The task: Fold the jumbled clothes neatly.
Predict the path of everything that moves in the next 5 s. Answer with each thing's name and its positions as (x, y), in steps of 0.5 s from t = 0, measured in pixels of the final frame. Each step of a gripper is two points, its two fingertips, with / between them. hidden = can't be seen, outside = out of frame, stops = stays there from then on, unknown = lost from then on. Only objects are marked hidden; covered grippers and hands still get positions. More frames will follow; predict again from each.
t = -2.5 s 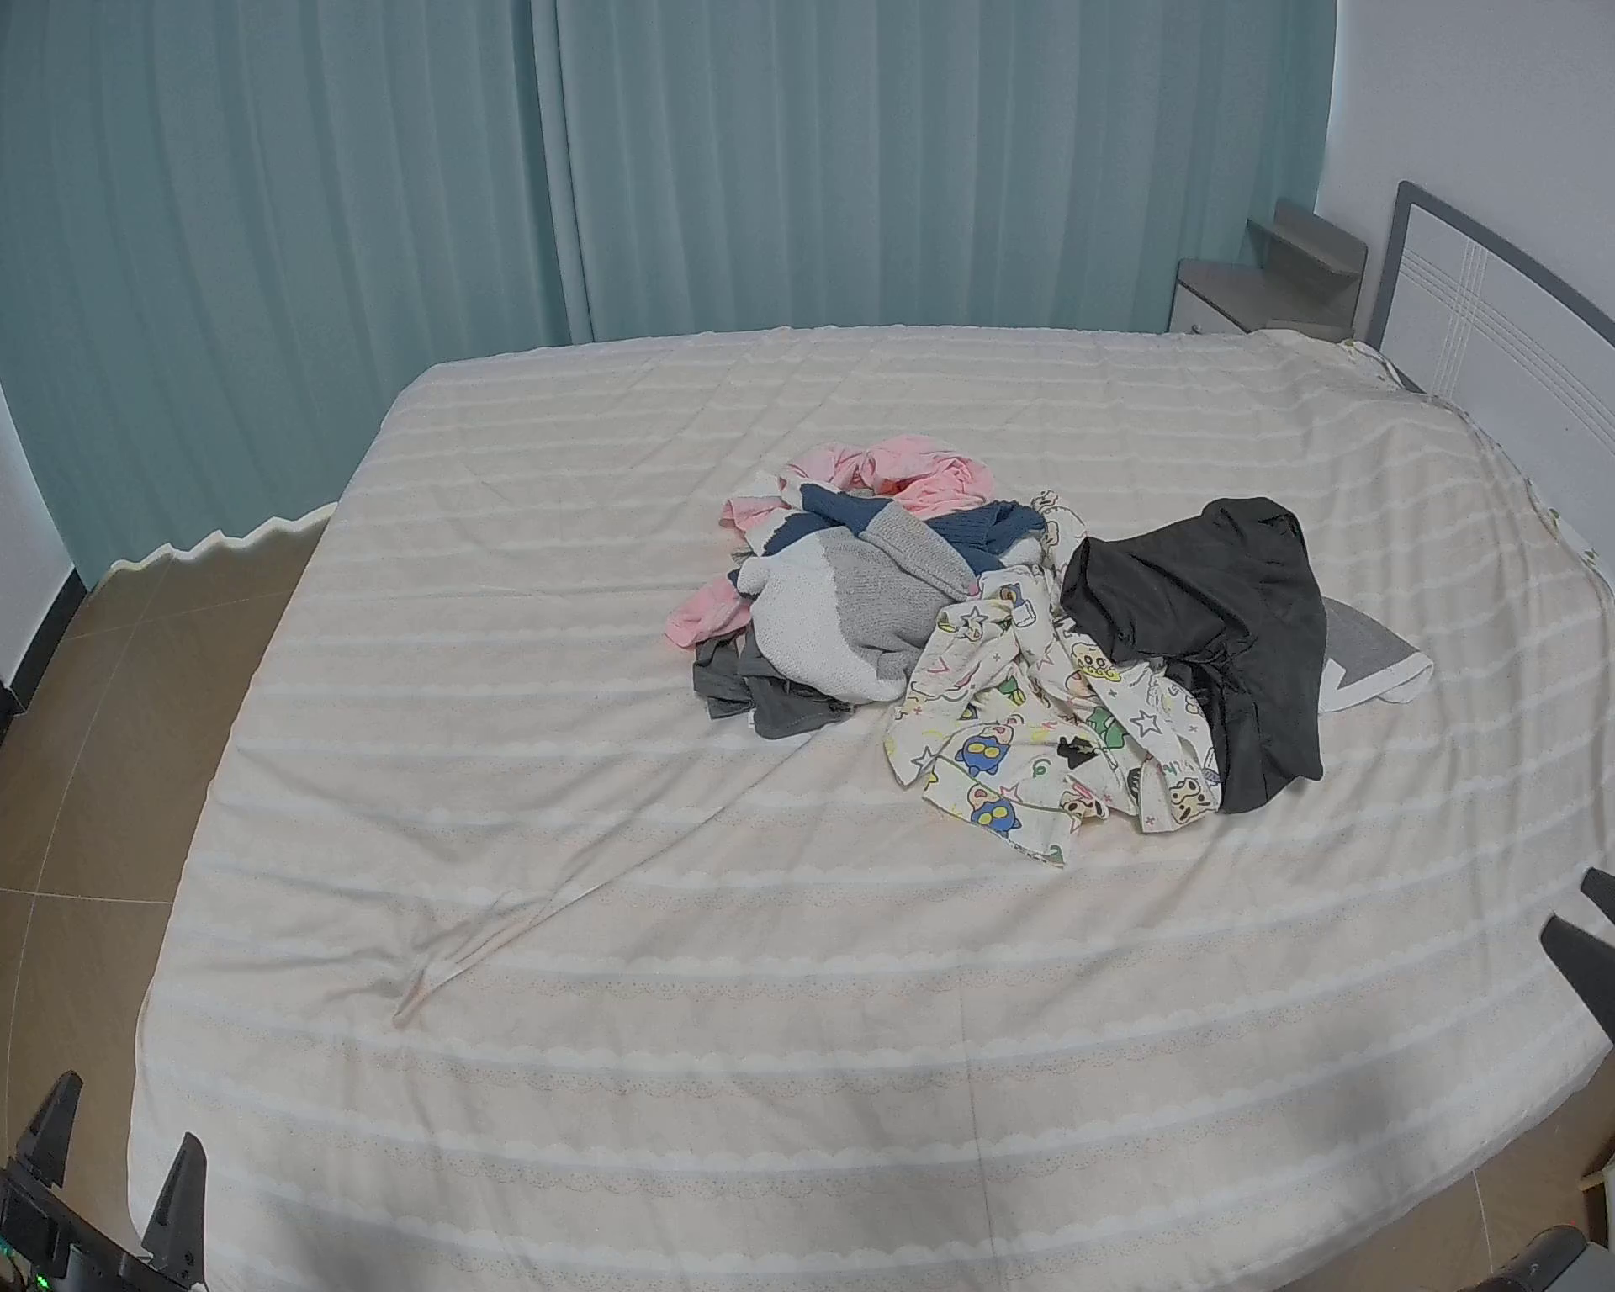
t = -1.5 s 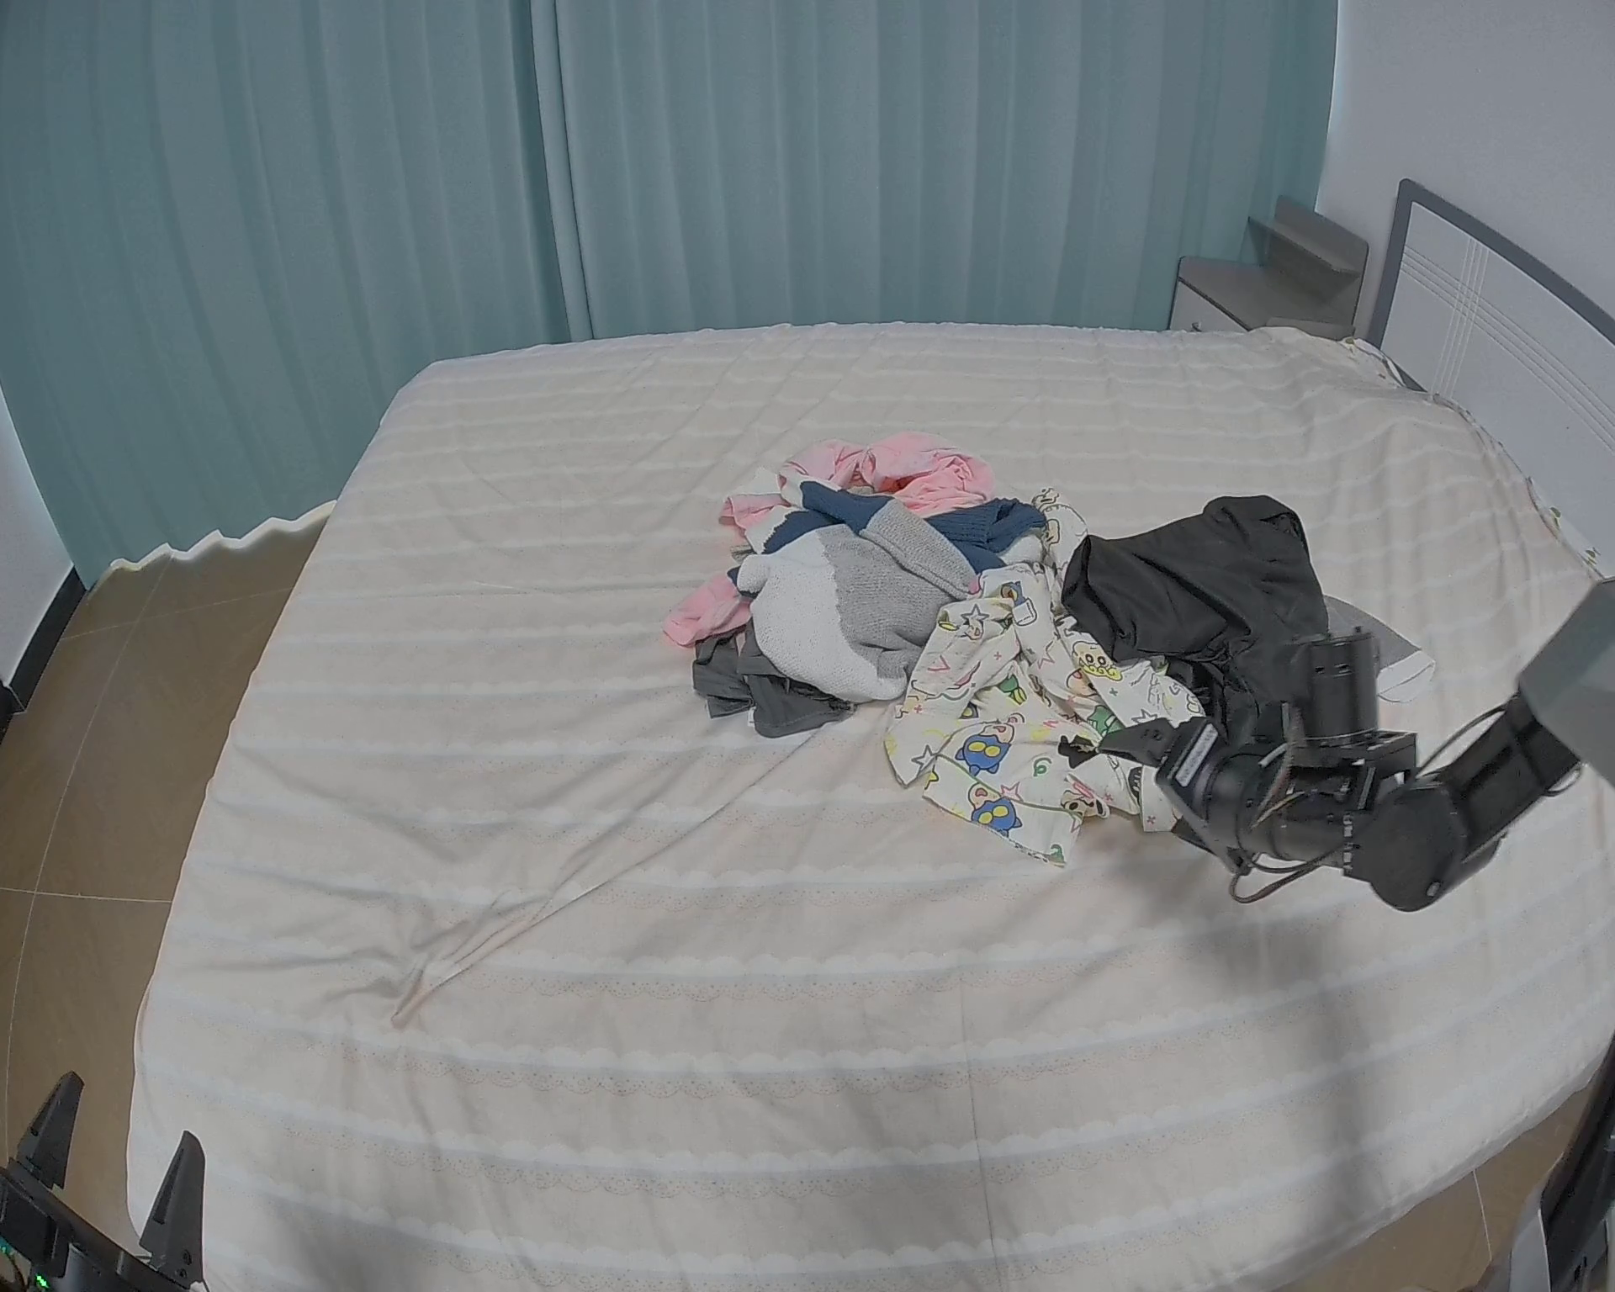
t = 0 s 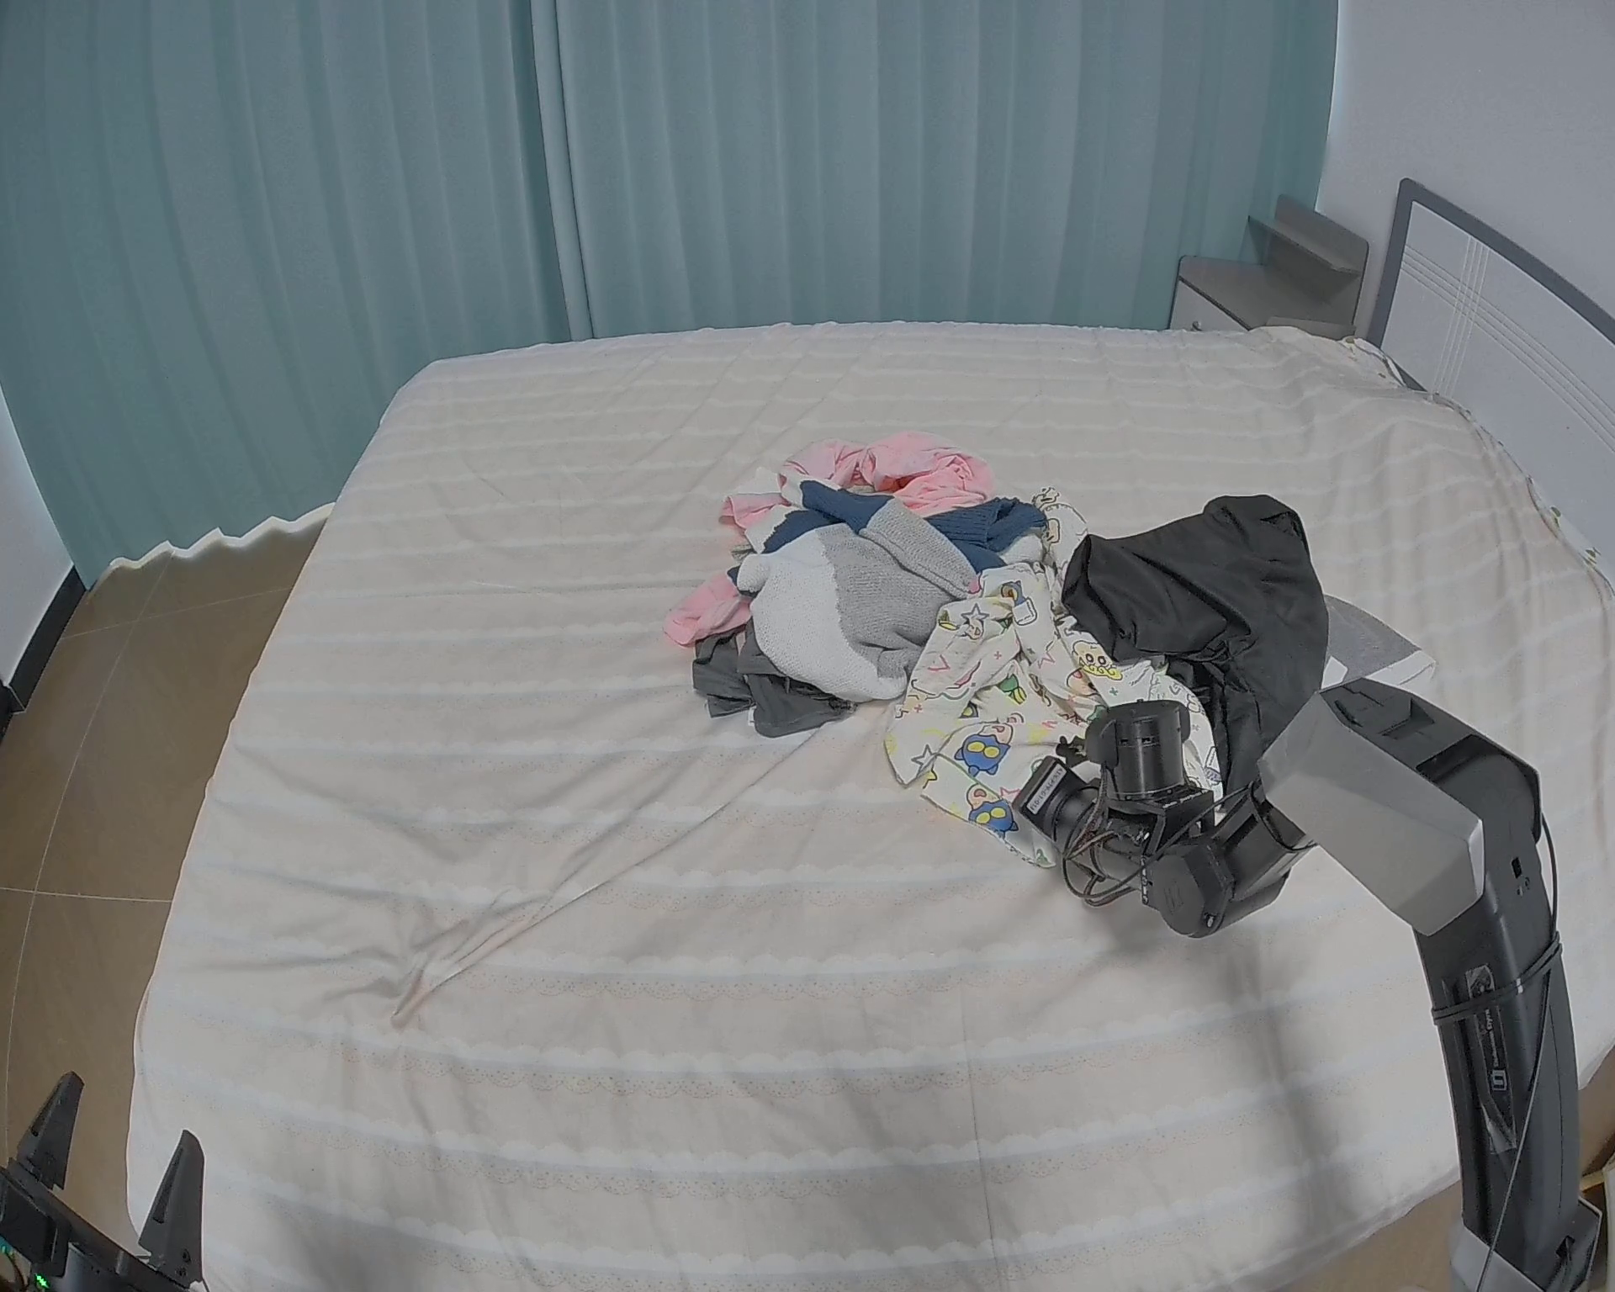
white cartoon-print pajama shirt: (1047, 712) (1051, 714) (1062, 702) (1130, 735) (1178, 770) (1224, 777) (1151, 661) (1120, 618) (1121, 583) (1121, 573) (1133, 555)
black garment: (1216, 631) (1216, 631) (1222, 631) (1202, 635) (1186, 643) (1186, 649) (1186, 649) (1186, 649) (1186, 649) (1186, 649) hidden
robot's left gripper: (76, 1085)/(185, 1144) (76, 1085)/(186, 1145) (78, 1084)/(194, 1152) (59, 1053)/(186, 1263) (254, 1089)/outside (541, 1188)/outside (682, 1131)/outside (745, 1071)/(833, 1191) (807, 1121)/(899, 1229) (821, 1065)/(943, 1133) (791, 1028)/(931, 1064)
robot's right gripper: (1023, 788)/(1026, 791) (1056, 789)/(1059, 792) (1122, 714)/(1125, 717) (1254, 561)/(1255, 566) (1403, 328)/(1399, 335) (1395, 214)/(1389, 222) (1222, 32)/(1218, 43) outside outside outside outside

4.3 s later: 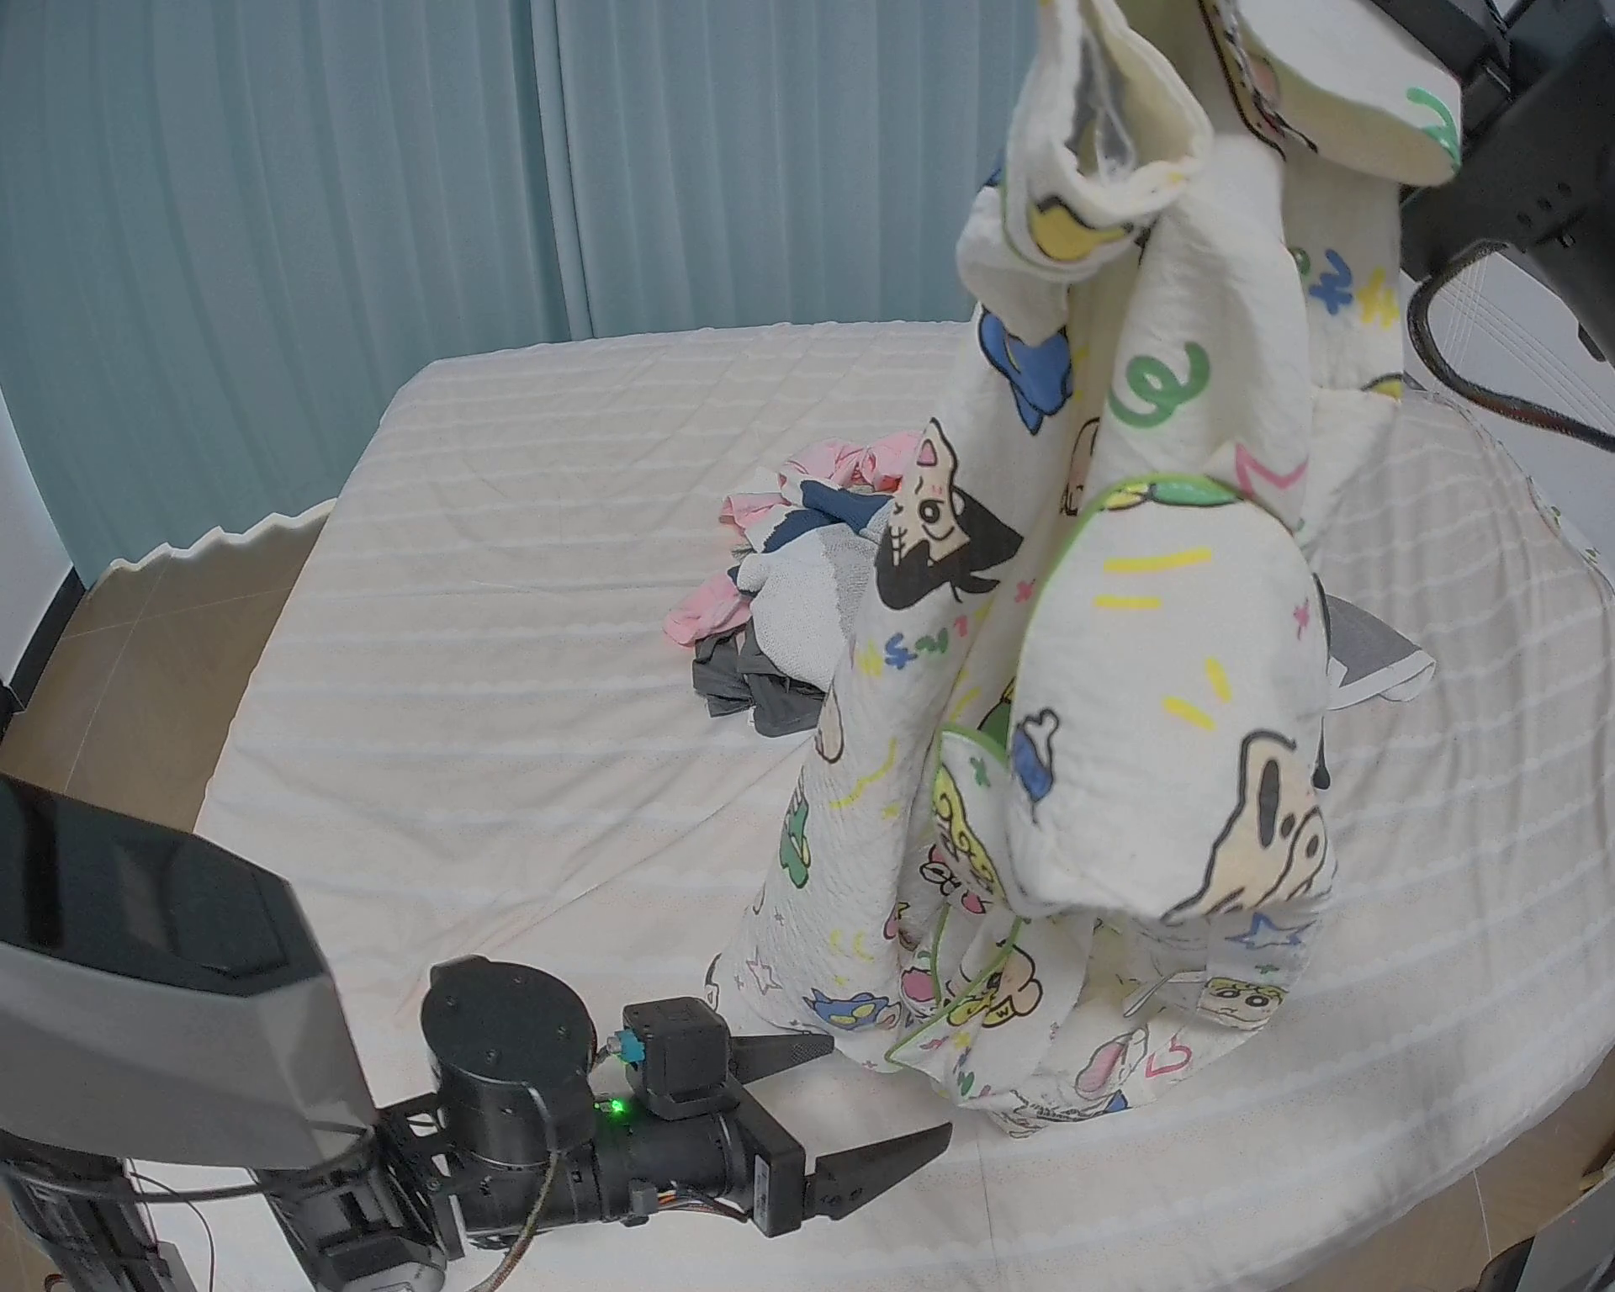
white cartoon-print pajama shirt: (1115, 580) (1129, 561) (1137, 551) (1142, 546) (1148, 540) (1164, 568) (1183, 670) (1095, 684) (982, 671) (868, 659) (845, 670)
robot's left gripper: (826, 1042)/(939, 1129) (801, 1049)/(934, 1102) (815, 988)/(960, 1002) (843, 939)/(988, 937) (823, 928)/(963, 912) (846, 897)/(858, 895) (748, 947)/(756, 947) (539, 838)/(546, 837) (348, 657)/(353, 655) (104, 490)/(106, 485) (84, 521)/(86, 516)
robot's right gripper: outside outside outside outside outside outside (1327, 18)/(1324, 27) (1394, 182)/(1392, 191) (1475, 225)/(1473, 233) (1548, 222)/(1545, 229) (1595, 214)/(1591, 221)

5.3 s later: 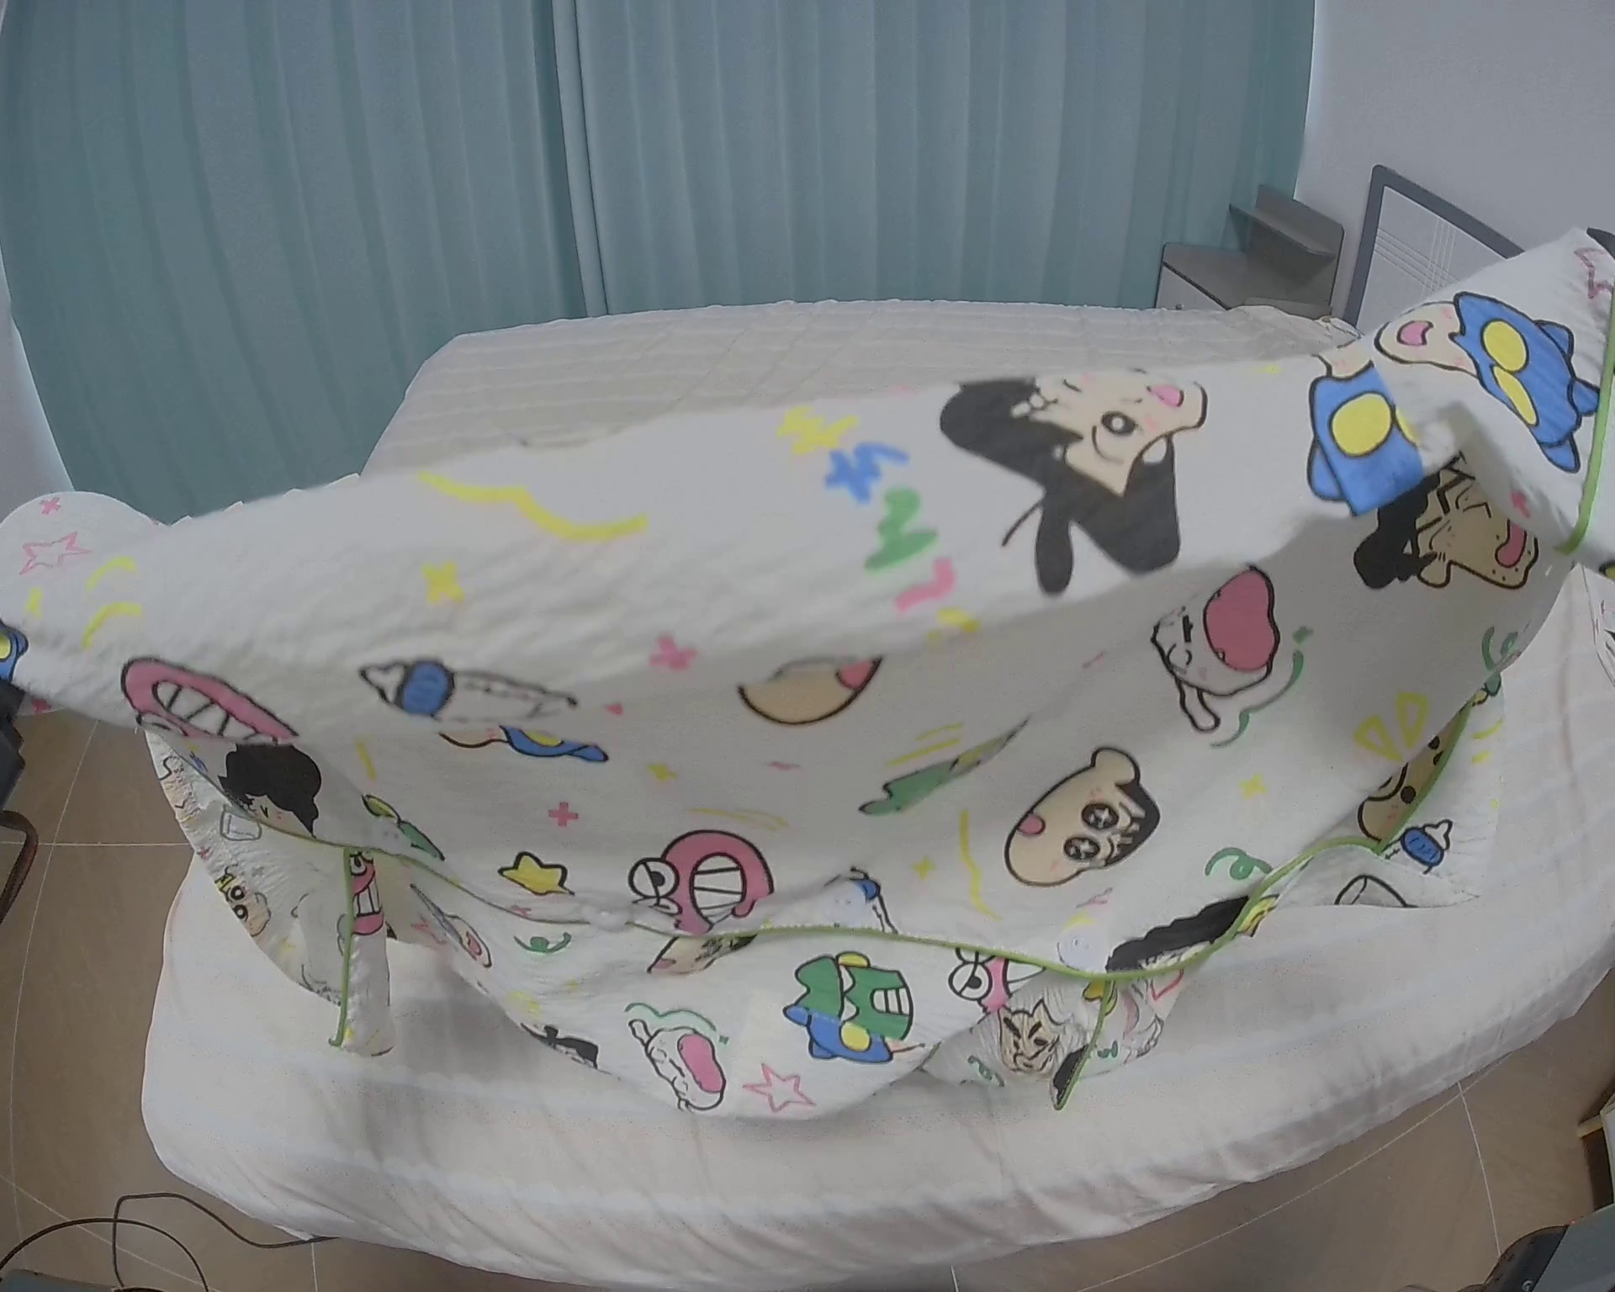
white cartoon-print pajama shirt: (845, 681) (849, 697) (850, 712) (850, 726) (855, 726) (867, 726) (904, 804) (959, 924) (959, 954) (954, 939) (939, 951)
black garment: hidden hidden hidden hidden hidden hidden hidden (1274, 507) (1274, 507) (1302, 525) (1337, 556)
robot's left gripper: (78, 531)/(80, 527) (71, 543)/(73, 539) (73, 566)/(75, 563) (67, 576)/(68, 573) (81, 614)/(83, 611) (81, 618)/(82, 615) (129, 713)/(132, 712) (261, 928)/(266, 930) (344, 931)/(349, 931) (407, 838)/(412, 837) (470, 776)/(476, 775)
robot's right gripper: (1600, 215)/(1595, 222) (1593, 240)/(1588, 247) (1573, 255)/(1569, 262) (1552, 257)/(1548, 264) (1558, 258)/(1554, 266) outside outside (1474, 516)/(1470, 522) (1390, 576)/(1388, 582) (1319, 539)/(1319, 545) (1275, 494)/(1276, 498)

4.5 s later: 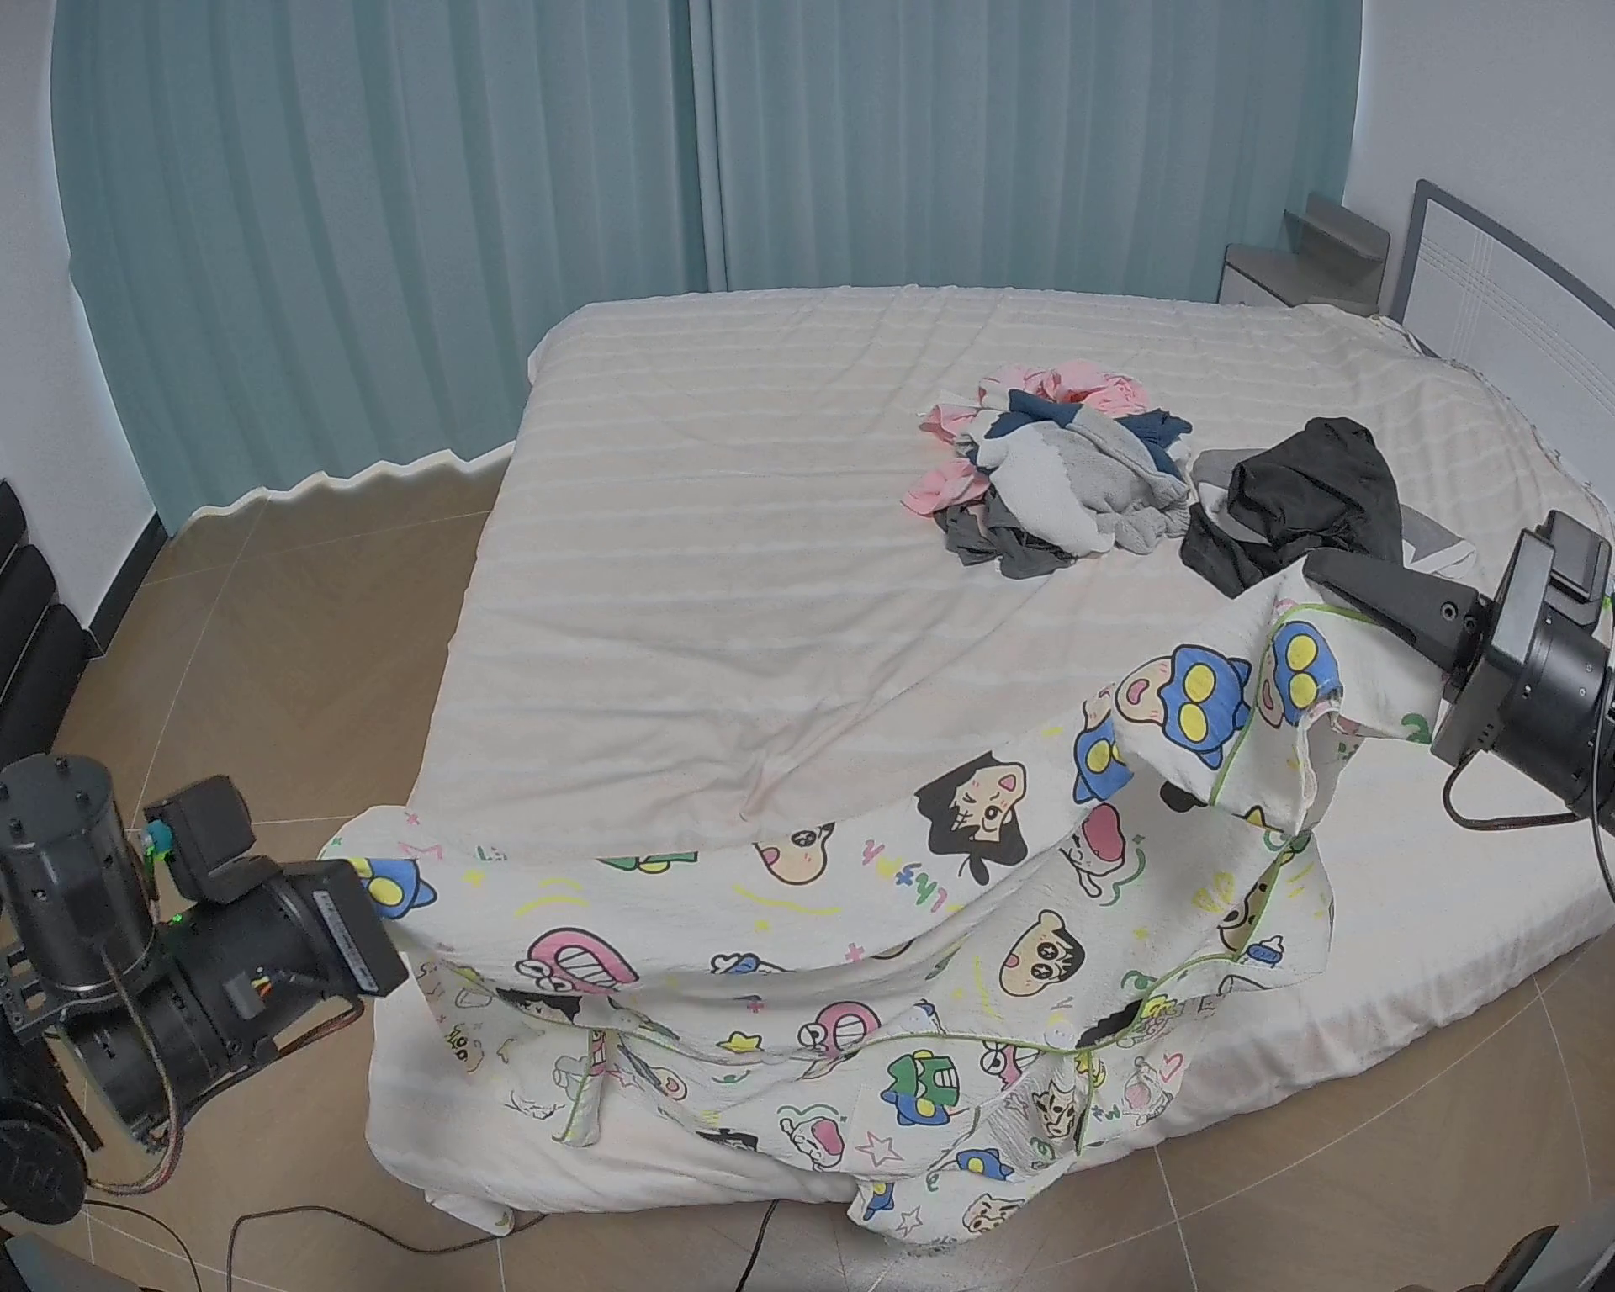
white cartoon-print pajama shirt: (954, 939) (939, 951) (925, 964) (910, 973) (895, 975) (880, 978) (871, 980) stops
black garment: (1302, 525) (1337, 556) (1372, 587) (1394, 609) (1396, 617) (1399, 626) stops
robot's left gripper: (407, 838)/(412, 837) (470, 776)/(476, 775) (503, 787)/(509, 786) (536, 797)/(542, 796) (543, 757)/(548, 755) (545, 765)/(572, 745) (444, 717)/(518, 643) (436, 799)/(512, 733) (420, 908)/(476, 831) (393, 994)/(429, 909) (360, 1019)/(363, 918)
robot's right gripper: (1319, 539)/(1319, 545) (1275, 494)/(1276, 498) (1234, 517)/(1235, 522) (1190, 547)/(1192, 551) (1138, 599)/(1140, 602) (1106, 632)/(1121, 652) (1146, 591)/(1186, 662) (1186, 584)/(1215, 677) (1187, 658)/(1222, 752) (1161, 820)/(1223, 894) (1117, 936)/(1187, 998)

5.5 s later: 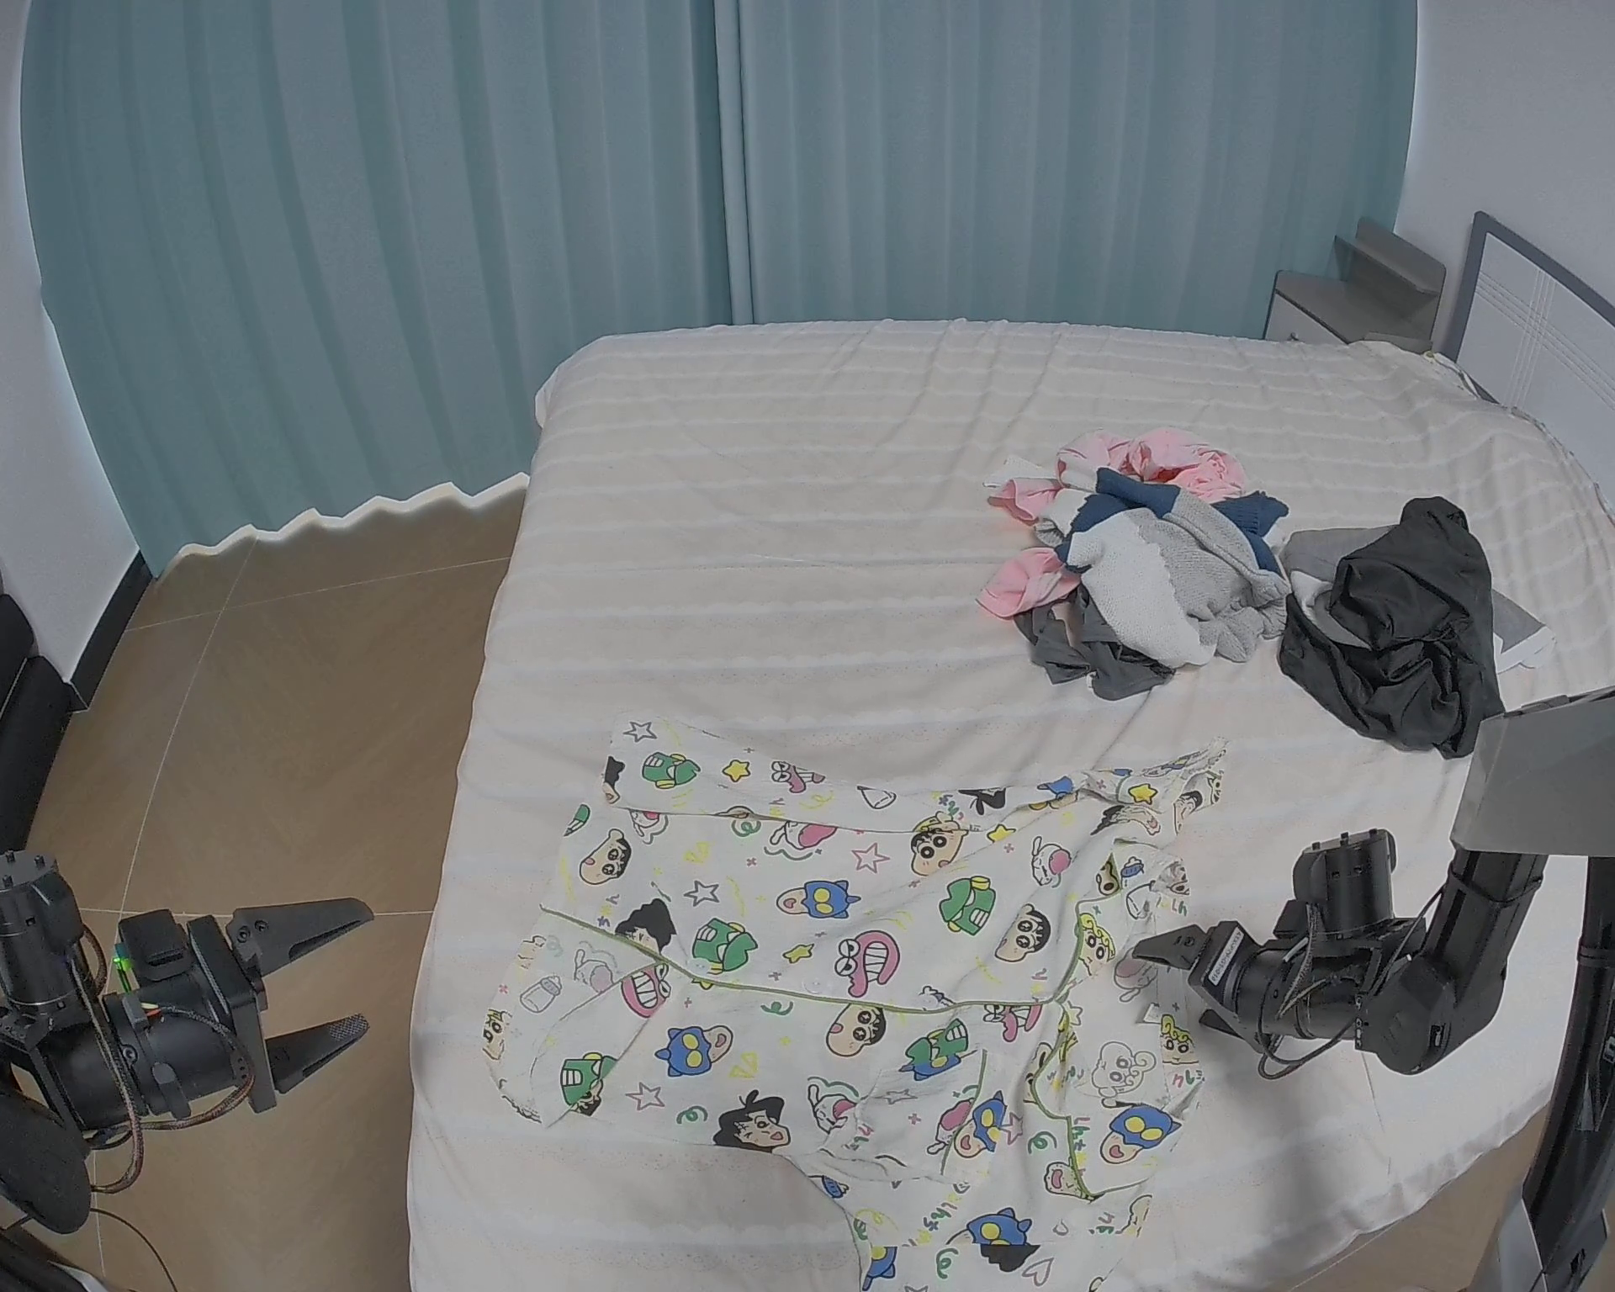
white cartoon-print pajama shirt: (873, 989) (873, 989) (875, 989) (890, 984) (929, 972) (977, 963) (999, 961) (999, 957) (994, 934) (992, 913) (985, 865)
black garment: (1401, 631) (1401, 631) (1401, 631) (1401, 631) (1401, 631) (1401, 631) (1401, 631) (1400, 629) (1396, 618) (1390, 608) (1372, 579)
robot's right gripper: (1138, 940)/(1202, 1003) (1118, 955)/(1184, 1013) (1160, 984)/(1163, 987) (1218, 952)/(1221, 955) (1299, 922)/(1302, 925) (1358, 878)/(1361, 881) (1349, 843)/(1390, 890) (1322, 866)/(1371, 931) (1228, 968)/(1290, 1019) (1206, 1016)/(1273, 1060) (1147, 1052)/(1221, 1086)

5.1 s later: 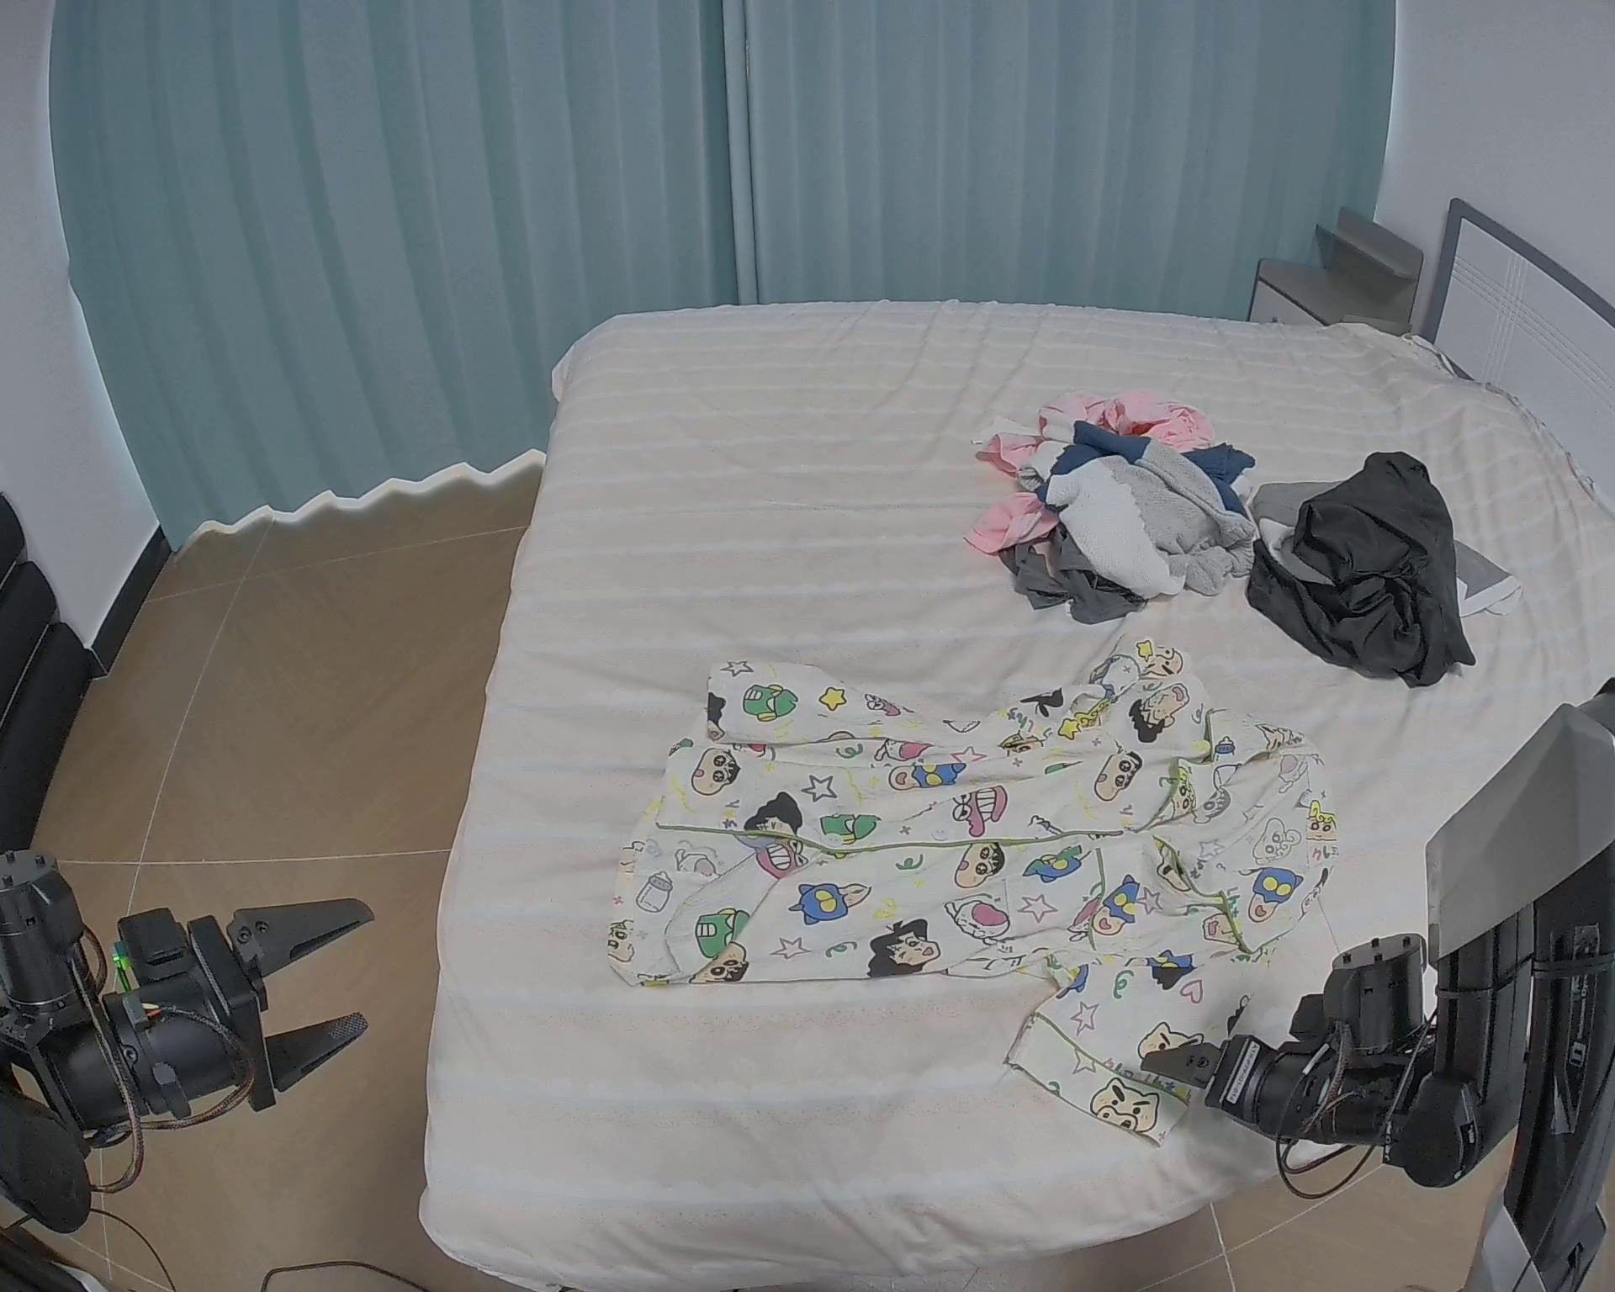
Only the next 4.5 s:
robot's right gripper: (1148, 1051)/(1220, 1090) (1119, 1031)/(1190, 1077) (1153, 1055)/(1158, 1058) (1198, 1054)/(1202, 1056) (1222, 1090)/(1226, 1092) (1233, 1086)/(1236, 1087) (1165, 1094)/(1243, 1115) (1135, 1092)/(1220, 1114) (1178, 1108)/(1185, 1110) (1214, 1034)/(1218, 1036)

